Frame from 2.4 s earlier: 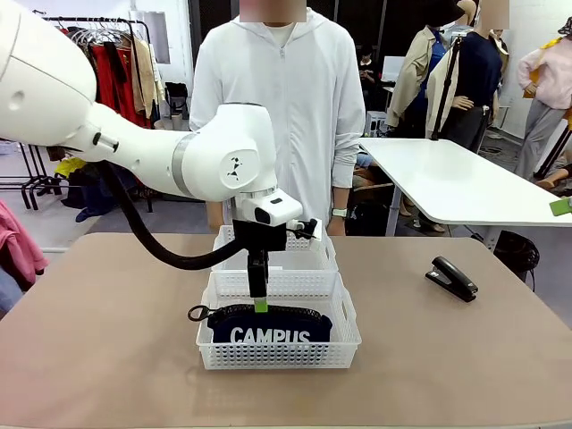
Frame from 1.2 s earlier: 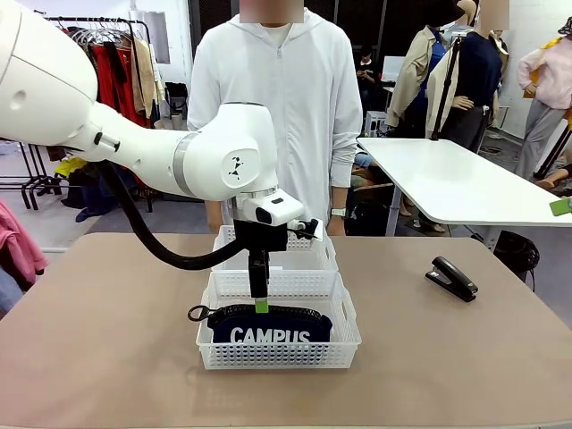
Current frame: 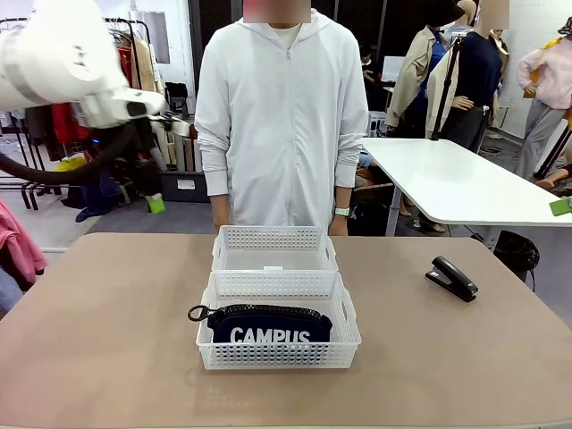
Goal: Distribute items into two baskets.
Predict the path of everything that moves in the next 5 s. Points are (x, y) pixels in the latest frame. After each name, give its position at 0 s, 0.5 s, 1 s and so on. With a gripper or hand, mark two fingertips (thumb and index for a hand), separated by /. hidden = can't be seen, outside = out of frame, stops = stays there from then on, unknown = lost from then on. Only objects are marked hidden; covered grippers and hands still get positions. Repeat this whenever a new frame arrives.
hand on the left: (228, 245)/(223, 256) (234, 243)/(230, 254) (239, 242)/(235, 254) (240, 242)/(236, 254) (239, 242)/(235, 254) (236, 242)/(231, 254) (223, 243)/(218, 254) (216, 245)/(212, 257) (215, 247)/(211, 258) (219, 246)/(215, 258) (223, 245)/(219, 257)
hand on the right: (332, 246)/(336, 257) (338, 246)/(343, 257) (342, 246)/(347, 257) (342, 245)/(346, 256) (360, 237)/(371, 250) (409, 221)/(438, 239) (402, 221)/(432, 237) (399, 222)/(428, 238) (400, 221)/(429, 239) stops
robot's left gripper: (159, 211)/(137, 200) (92, 205)/(61, 203) (59, 187)/(29, 195) (55, 188)/(32, 201) (67, 185)/(48, 200) stops
robot's right gripper: (570, 216)/(551, 210) (570, 216)/(551, 210) (570, 216)/(551, 210) (570, 216)/(551, 210) (570, 216)/(551, 210) (570, 216)/(551, 210) (570, 216)/(551, 210) (570, 216)/(551, 210) (563, 215)/(541, 209) (542, 218)/(521, 215) (512, 231)/(496, 231)

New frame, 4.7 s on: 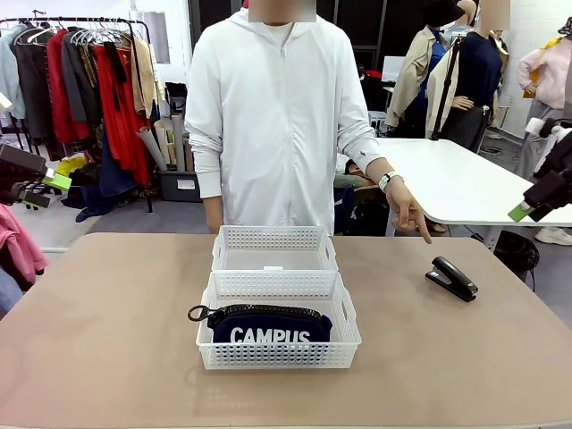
hand on the right: (403, 224)/(430, 243) (404, 224)/(431, 243) (405, 223)/(432, 243) (404, 223)/(431, 243) (403, 224)/(430, 244) (402, 225)/(428, 244) (401, 226)/(426, 245) (382, 219)/(394, 234) (346, 237)/(352, 249) (334, 243)/(339, 255) (333, 245)/(337, 256)
robot's right gripper: (530, 222)/(511, 220) (503, 235)/(486, 235) (495, 239)/(477, 246) (478, 247)/(461, 256) (471, 257)/(455, 266) (466, 267)/(451, 276) (460, 278)/(445, 287) (459, 279)/(446, 287) (453, 285)/(447, 289) stops

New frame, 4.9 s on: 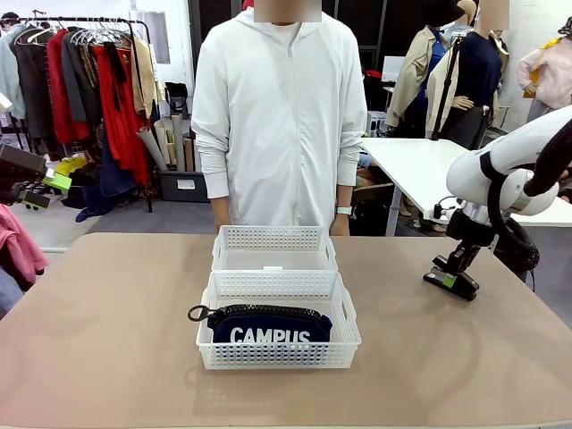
black stapler: (452, 279) (457, 261) (445, 238) (451, 227) (457, 216) (461, 207) (462, 208) (462, 208) (462, 208) (457, 206) (436, 202)
hand on the left: (229, 246)/(224, 257) (229, 246)/(224, 257) (228, 246)/(224, 257) (226, 245)/(222, 257) (225, 244)/(221, 256) (230, 237)/(225, 249) (258, 204)/(253, 221) (273, 189)/(267, 211) (271, 196)/(262, 221) stops
robot's right gripper: (453, 284)/(448, 287) (457, 271)/(452, 275) (447, 242)/(444, 248) (449, 232)/(447, 240) (461, 213)/(458, 222) (460, 210)/(458, 219) (461, 211)/(459, 220) (461, 211)/(459, 220) (461, 211)/(459, 220) (459, 211)/(457, 219) (438, 203)/(437, 211)

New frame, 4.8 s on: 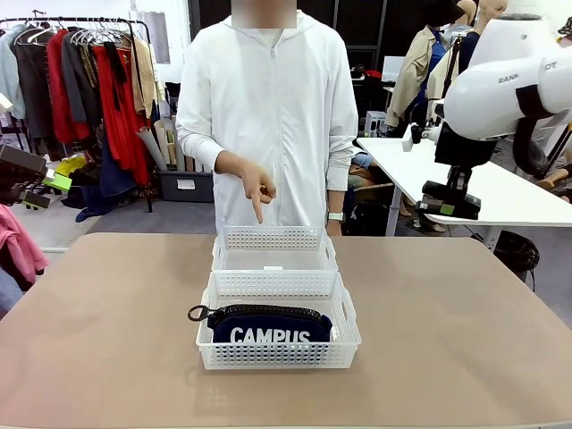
black stapler: (449, 202) (417, 202) (392, 204) (367, 205) (345, 207) (322, 216) (315, 219) (315, 219) (311, 220) (295, 226) (290, 235)
hand on the left: (269, 199)/(261, 223) (271, 197)/(263, 221) (274, 197)/(265, 221) (277, 197)/(267, 221) (277, 197)/(267, 221) (276, 197)/(266, 220) (273, 197)/(264, 220) (273, 197)/(265, 219) (260, 207)/(264, 216) (229, 239)/(224, 250) (231, 240)/(227, 251)
robot's right gripper: (448, 205)/(446, 213) (417, 204)/(416, 213) (388, 211)/(388, 219) (364, 208)/(366, 215) (343, 209)/(345, 216) (320, 220)/(324, 226) (313, 222)/(317, 228) (313, 223)/(316, 228) (309, 222)/(312, 228) (293, 229)/(296, 235) (287, 241)/(288, 247)

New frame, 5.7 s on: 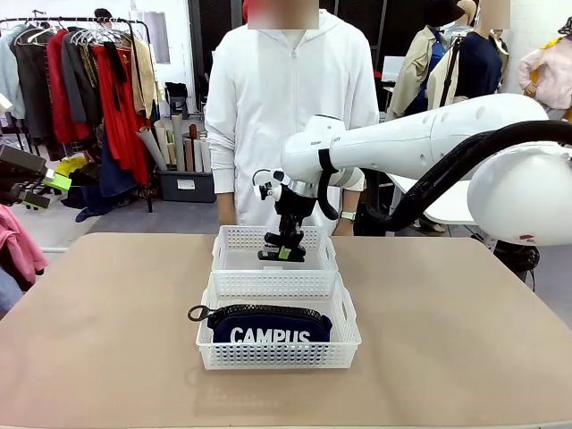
robot's right gripper: (281, 252)/(282, 258) (279, 258)/(281, 264) (278, 257)/(280, 263) (273, 245)/(276, 258) (277, 237)/(281, 254) (278, 239)/(282, 256) (278, 239)/(282, 256) (279, 237)/(282, 254) (296, 228)/(297, 248) (371, 208)/(369, 223) (425, 230)/(413, 245)

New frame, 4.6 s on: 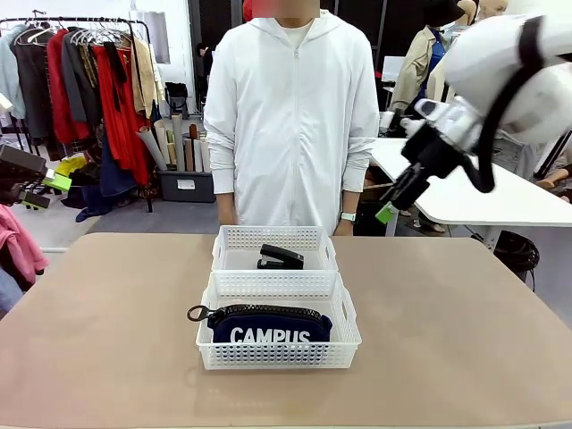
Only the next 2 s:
robot's right gripper: (382, 207)/(378, 220) (437, 234)/(424, 248) (487, 230)/(476, 243) (480, 229)/(469, 242) (514, 200)/(502, 202)

